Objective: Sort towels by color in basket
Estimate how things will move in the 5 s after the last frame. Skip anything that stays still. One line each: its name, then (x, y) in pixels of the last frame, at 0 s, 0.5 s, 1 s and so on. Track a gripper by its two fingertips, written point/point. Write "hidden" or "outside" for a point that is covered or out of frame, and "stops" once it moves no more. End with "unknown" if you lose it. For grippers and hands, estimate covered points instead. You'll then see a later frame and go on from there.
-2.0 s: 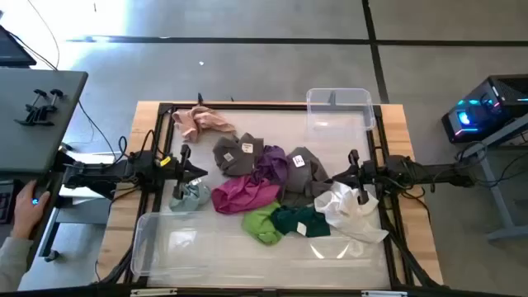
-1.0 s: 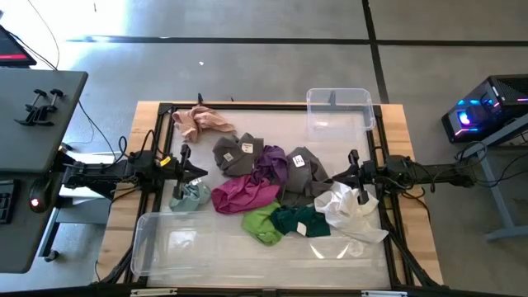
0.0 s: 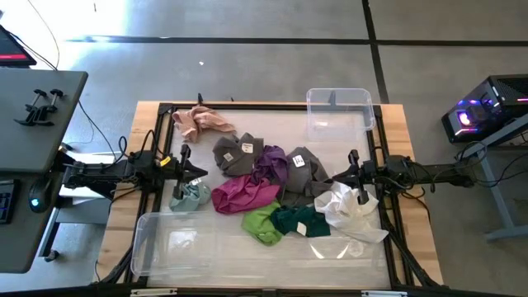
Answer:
white towel: (350, 212) (350, 211) (350, 210) (350, 210) (350, 210) (350, 210) (348, 210) (339, 205) (345, 151) (356, 83) (340, 105)
robot's right gripper: (333, 179)/(333, 178) (332, 171)/(332, 171) (333, 165)/(333, 164) (333, 167)/(333, 167) (330, 179)/(330, 174) (341, 210)/(344, 200) (343, 217)/(344, 211) (343, 211)/(343, 211) (335, 142)/(335, 142) (352, 91)/(353, 90) (342, 107)/(343, 106)

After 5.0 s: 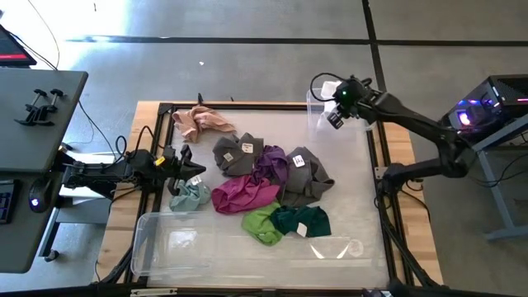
white towel: (340, 105) (337, 111) stops
robot's left gripper: (206, 169)/(206, 169) (206, 169)/(206, 169) (206, 169)/(206, 169) (205, 168)/(205, 168) (207, 173)/(207, 173) (243, 182)/(243, 183) (255, 187)/(255, 193) (246, 153)/(251, 164) (239, 147)/(247, 156) (243, 159)/(244, 161) (245, 135)/(245, 136)
robot's right gripper: (342, 107)/(343, 106) (342, 112)/(350, 108) (323, 111)/(330, 105) (304, 184)/(305, 175) (305, 201)/(307, 192) (305, 201)/(307, 192) (306, 198)/(308, 188) (306, 196)/(308, 187) stops

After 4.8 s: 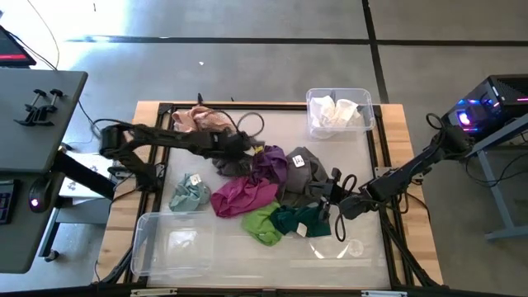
dark gray towel: (236, 154) (242, 131) (240, 206) (208, 228) (183, 244) (181, 241) stops
robot's left gripper: (244, 150)/(244, 150) (240, 128)/(240, 129) (236, 203)/(236, 204) (201, 238)/(201, 239) (180, 241)/(180, 241) (175, 223)/(179, 230) (189, 200)/(193, 207) (203, 164)/(208, 170) (197, 166)/(206, 175) (194, 178)/(204, 186) (190, 188)/(195, 193)

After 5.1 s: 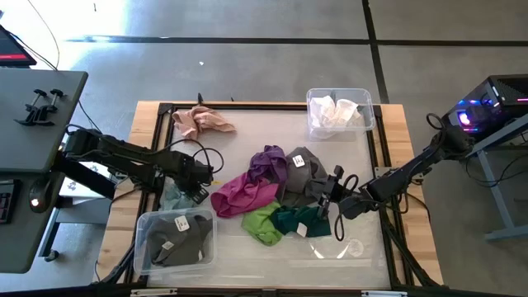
light blue towel: (181, 195) (194, 189) (261, 155) (264, 160) (262, 163) (257, 164) (252, 167) (242, 167) (249, 160) (266, 148) (283, 171)
robot's left gripper: (191, 189)/(194, 192) (218, 171)/(218, 171) (253, 153)/(253, 153) (268, 157)/(268, 157) (264, 139)/(264, 139) (253, 148)/(253, 148) (248, 150)/(249, 151) (249, 136)/(253, 144) (230, 141)/(236, 149) (251, 153)/(255, 163) (269, 165)/(272, 176)
robot's right gripper: (306, 189)/(310, 180) (306, 189)/(310, 180) (299, 185)/(302, 175) (274, 173)/(278, 157) (244, 176)/(245, 165) (261, 167)/(261, 166) (267, 169)/(269, 161) (253, 170)/(255, 158) (252, 151)/(252, 150) (279, 140)/(279, 139) (313, 167)/(313, 166)

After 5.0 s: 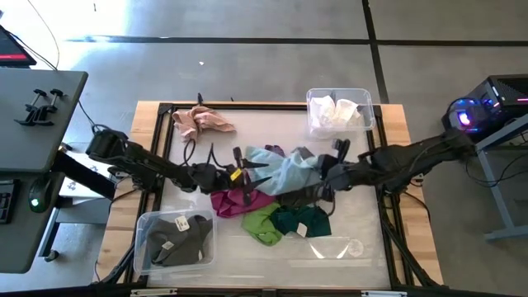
light blue towel: (283, 171) (274, 174) (273, 174) (273, 173) (273, 169) (273, 168) (272, 169) (296, 148) (334, 113) (358, 90) (336, 107)
robot's left gripper: (269, 165)/(272, 176) (276, 179)/(276, 190) (280, 171)/(280, 187) (283, 174)/(284, 179) (280, 164)/(281, 164) (281, 160)/(281, 160) (282, 167)/(282, 167) (280, 177)/(278, 182) (272, 179)/(271, 186) stops
robot's right gripper: (313, 167)/(313, 166) (282, 180)/(283, 180) (277, 179)/(277, 179) (276, 179)/(276, 172) (290, 186)/(292, 177) (287, 186)/(289, 169) (277, 172)/(279, 160) (282, 164)/(282, 163) (333, 105)/(333, 105) (369, 75)/(369, 74) (334, 100)/(335, 100)

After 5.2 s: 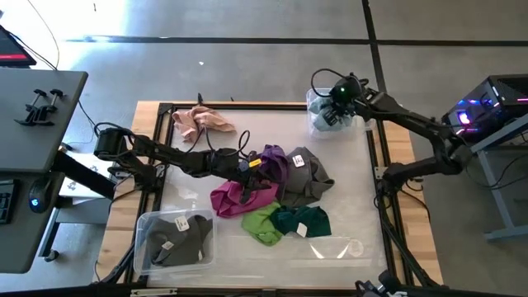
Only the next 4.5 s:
dark gray towel: (304, 178) (304, 178) (304, 178) (304, 178) (303, 178) (300, 180) (298, 181) (288, 179) stops
purple towel: (270, 166) (270, 166) (270, 166) (270, 166) (270, 166) (268, 165) (265, 164) (262, 159) (260, 157) (257, 149)
robot's left gripper: (272, 179)/(272, 186) (274, 177)/(273, 184) (274, 173)/(274, 179) (275, 175)/(275, 183) (276, 175)/(276, 183) (278, 177)/(277, 185) (277, 187)/(276, 196) (278, 176)/(277, 191) (279, 159)/(280, 174) (282, 165)/(281, 181)
robot's right gripper: (335, 105)/(336, 104) (350, 107)/(358, 102) (331, 112)/(336, 106) (307, 175)/(308, 167) (299, 181)/(303, 171) (301, 179)/(301, 177) (296, 174)/(296, 174) (286, 169)/(286, 168) (282, 173)/(282, 172) (283, 174)/(282, 173)

